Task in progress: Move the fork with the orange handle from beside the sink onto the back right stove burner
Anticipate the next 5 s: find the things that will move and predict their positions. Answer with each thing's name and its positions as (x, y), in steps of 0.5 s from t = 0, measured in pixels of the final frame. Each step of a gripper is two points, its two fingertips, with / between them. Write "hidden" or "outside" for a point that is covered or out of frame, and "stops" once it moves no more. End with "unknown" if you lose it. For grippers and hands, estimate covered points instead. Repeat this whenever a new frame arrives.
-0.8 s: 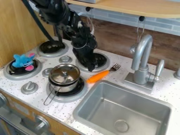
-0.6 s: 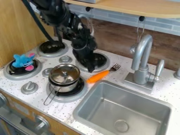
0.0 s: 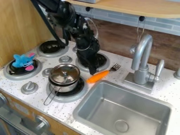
fork with orange handle: (103, 74) (103, 74) (103, 74) (103, 74) (104, 74) (104, 75) (105, 72) (108, 60) (109, 53) (107, 54) (109, 54)
black robot gripper: (93, 74)/(85, 66) (98, 76)/(89, 67) (99, 79)/(90, 70) (99, 81)/(91, 72) (100, 81)/(94, 74) (99, 81)/(95, 75) (100, 78)/(97, 72) (103, 66)/(100, 60) (104, 59)/(101, 53) (103, 61)/(100, 55) (104, 60)/(102, 54)

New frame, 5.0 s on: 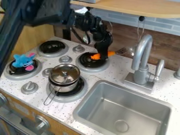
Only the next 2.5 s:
fork with orange handle: (109, 54) (107, 54) (103, 54) (95, 55) (94, 55) (94, 55)
black robot gripper: (104, 60)/(102, 54) (103, 61)/(100, 54) (100, 62)/(97, 55) (92, 62)/(89, 55) (90, 62)/(85, 54) (88, 57)/(81, 48)

